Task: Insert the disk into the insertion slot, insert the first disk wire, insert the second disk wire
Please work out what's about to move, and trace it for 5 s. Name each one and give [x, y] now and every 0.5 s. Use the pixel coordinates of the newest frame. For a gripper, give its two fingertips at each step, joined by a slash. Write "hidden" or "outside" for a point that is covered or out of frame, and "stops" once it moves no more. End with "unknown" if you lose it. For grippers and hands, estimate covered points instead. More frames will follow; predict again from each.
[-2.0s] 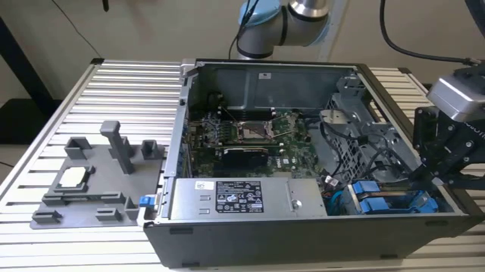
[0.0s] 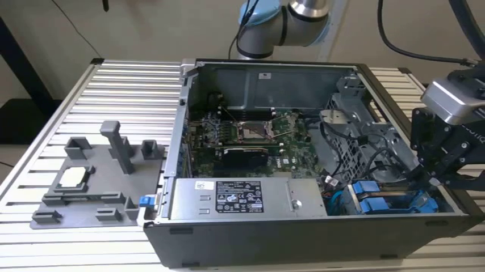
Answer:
gripper: [416, 181]/[421, 186] [416, 181]/[421, 186] [413, 180]/[418, 186] [409, 178]/[413, 184] [408, 178]/[412, 183] [407, 178]/[411, 184] [405, 177]/[408, 182] stops

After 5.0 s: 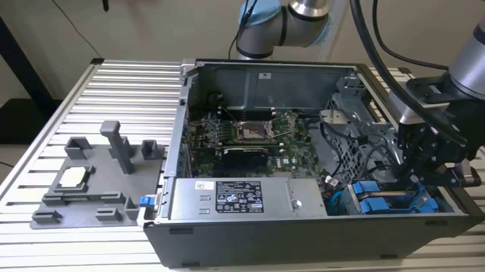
gripper: [403, 178]/[406, 183] [402, 178]/[406, 183] [402, 178]/[405, 183] [402, 178]/[405, 183] [401, 179]/[404, 184] [400, 181]/[403, 186] [399, 181]/[403, 187] [399, 178]/[405, 188] [405, 172]/[411, 181] [412, 163]/[419, 172] [420, 154]/[428, 163]

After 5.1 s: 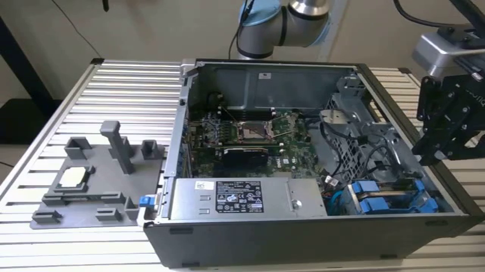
gripper: [421, 153]/[428, 163] [421, 153]/[428, 163] [420, 152]/[427, 162] [413, 148]/[420, 157] [402, 145]/[408, 154] [391, 141]/[396, 150] [381, 137]/[387, 146] [372, 132]/[377, 140] [369, 133]/[374, 142] [364, 134]/[369, 142] [358, 133]/[364, 141]

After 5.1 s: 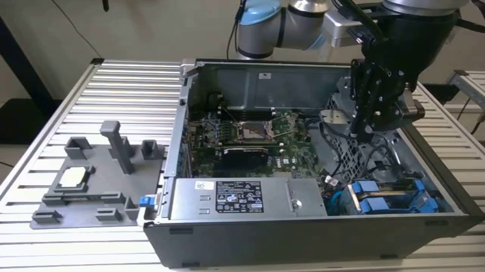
black disk power cable: [341, 141] [341, 141] [341, 141] [341, 141] [342, 141] [342, 141] [342, 141] [342, 141] [344, 143] [347, 145] [352, 149]
gripper: [358, 133]/[363, 141] [357, 135]/[362, 143] [357, 137]/[363, 145] [358, 138]/[364, 145] [358, 139]/[363, 144] [359, 140]/[362, 143] [360, 140]/[362, 143] [360, 140]/[362, 143] [361, 141]/[363, 144] [368, 148]/[370, 151] [376, 156]/[379, 159]

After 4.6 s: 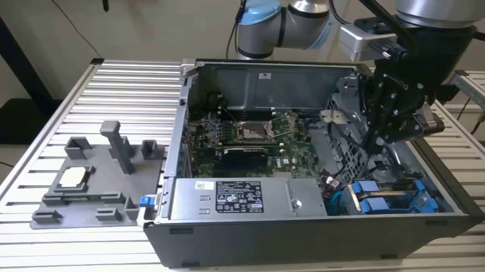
black disk power cable: [348, 146] [352, 149] [358, 152] [364, 155] [366, 156] [365, 154] stops
gripper: [369, 149]/[372, 152] [378, 157]/[381, 160] [387, 165]/[390, 168] [397, 173]/[400, 177] [405, 179]/[408, 183] [405, 179]/[408, 183] [400, 172]/[403, 175] [395, 163]/[397, 167] stops

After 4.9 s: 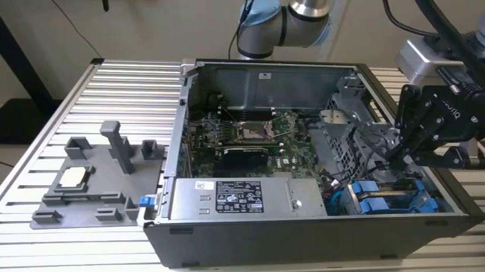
gripper: [394, 162]/[396, 166] [397, 164]/[399, 168] [400, 167]/[402, 171] [400, 170]/[402, 174] [397, 167]/[399, 171] [397, 168]/[399, 171] [396, 170]/[398, 174] [394, 173]/[396, 176] [394, 175]/[396, 178] stops

